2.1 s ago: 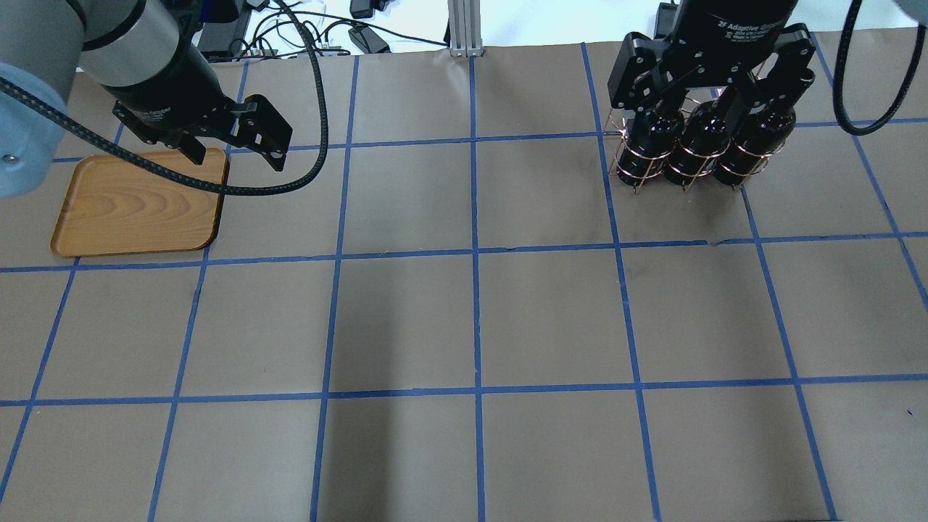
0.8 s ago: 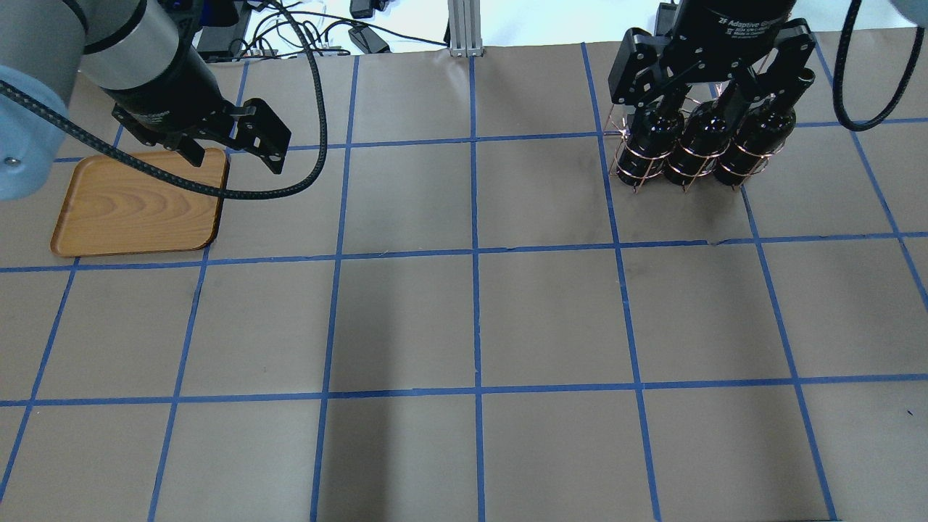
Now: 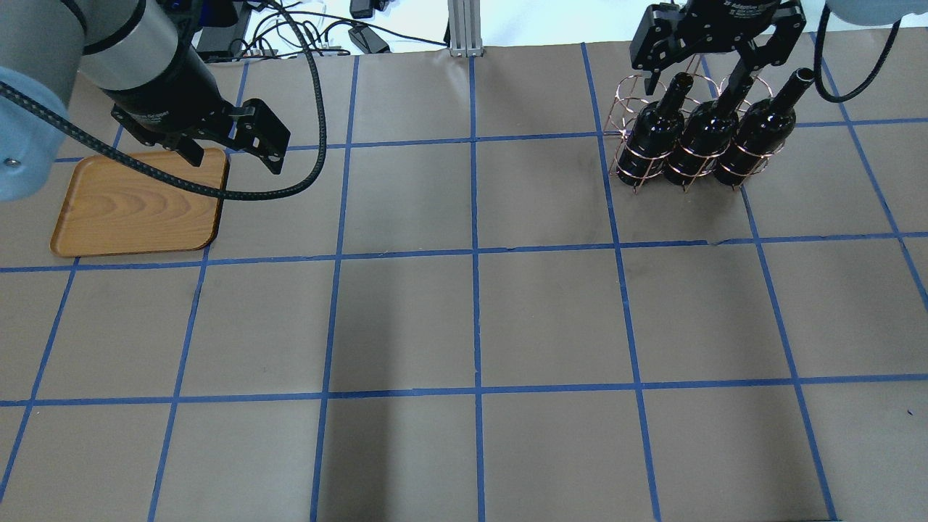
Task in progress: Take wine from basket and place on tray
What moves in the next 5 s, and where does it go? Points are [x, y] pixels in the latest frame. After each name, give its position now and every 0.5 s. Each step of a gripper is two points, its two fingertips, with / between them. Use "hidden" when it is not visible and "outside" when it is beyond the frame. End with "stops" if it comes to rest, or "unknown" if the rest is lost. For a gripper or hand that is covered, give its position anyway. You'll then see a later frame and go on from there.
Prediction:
dark wine bottle: [706, 135] [706, 135] [706, 135] [706, 135] [706, 135] [708, 127] [724, 99] [726, 107] [654, 171] [519, 245] [441, 271]
robot's left gripper: [196, 155]/[271, 162] [196, 154]/[271, 161] [196, 155]/[271, 161] [196, 155]/[271, 162] [195, 154]/[270, 161] [194, 154]/[269, 160] [191, 152]/[266, 158] [186, 148]/[262, 154] [171, 145]/[247, 148] [119, 142]/[195, 138] [49, 136]/[126, 132]
robot's right gripper: [648, 90]/[728, 89] [708, 71]/[779, 70] [719, 79]/[784, 72] [715, 86]/[773, 80] [712, 98]/[759, 94] [721, 94]/[743, 92] [745, 49]/[769, 47] [763, 50]/[791, 48] [648, 137]/[676, 138] [507, 207]/[533, 210] [412, 247]/[436, 252]

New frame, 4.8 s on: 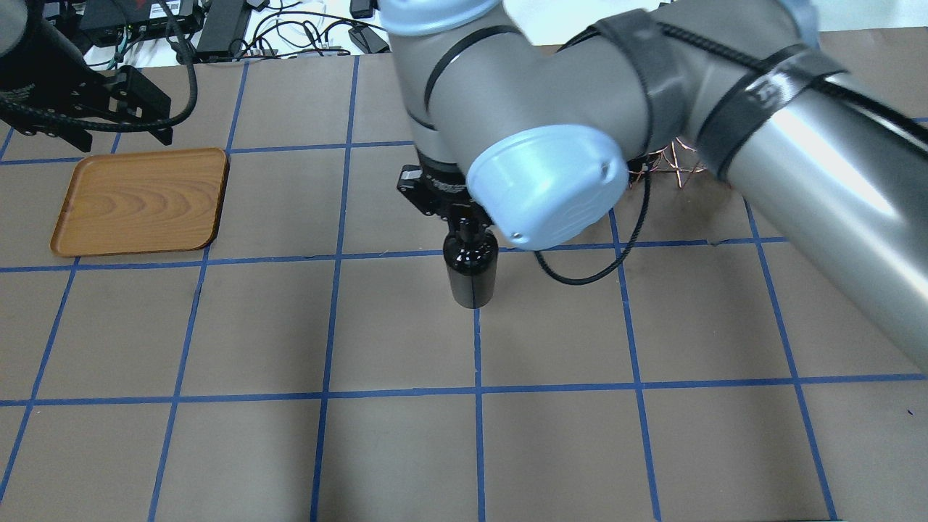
dark wine bottle: [470, 262] [405, 282] hidden [368, 293] stops
robot's left gripper: [78, 138]/[155, 132] [29, 138]/[106, 135] [26, 141]/[103, 139] [28, 145]/[104, 142] [46, 149]/[119, 145] [79, 155]/[148, 150] [154, 154]/[225, 149] [247, 190]/[319, 185] [292, 230]/[361, 226] [302, 255]/[368, 252] [313, 263]/[367, 260]
robot's right gripper: [449, 231]/[474, 235] [380, 261]/[403, 266] [345, 263]/[368, 269] [341, 267]/[366, 273] [320, 255]/[386, 271] [368, 198]/[441, 212] [510, 150]/[591, 152] [605, 126]/[690, 122] [619, 117]/[705, 109] [620, 101]/[706, 94] [629, 100]/[715, 92]

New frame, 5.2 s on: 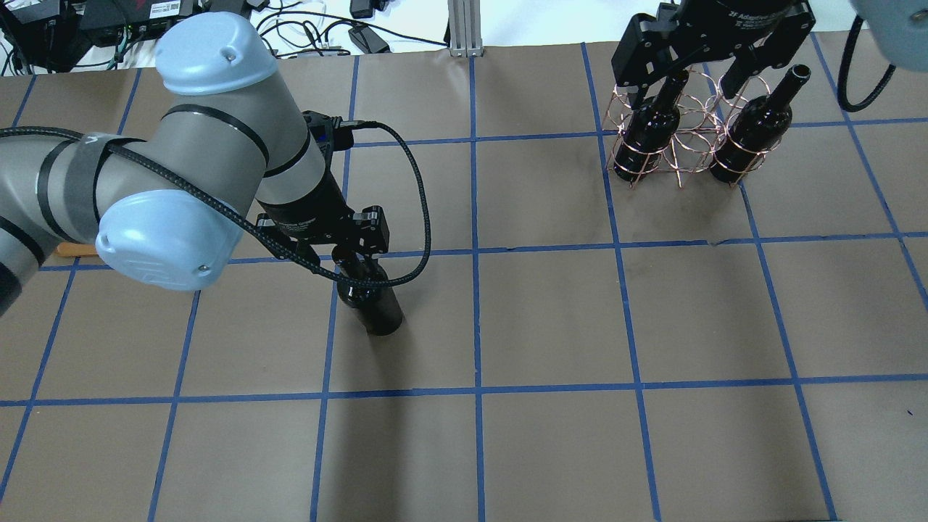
dark wine bottle: [368, 293] [367, 295] [339, 244] [253, 182] [185, 160] [138, 163] [96, 166] [101, 167] stops
robot's left gripper: [315, 264]/[368, 261] [332, 269]/[355, 268] [309, 224]/[333, 225] [210, 134]/[234, 135] [83, 102]/[105, 102] [17, 117]/[38, 118] [19, 123]/[39, 124] [27, 129]/[48, 130] outside/[48, 116] [20, 89]/[89, 94] [122, 93]/[199, 97]
robot's right gripper: [637, 102]/[725, 92] [642, 115]/[732, 105] [646, 120]/[736, 112] [648, 123]/[740, 115] stops

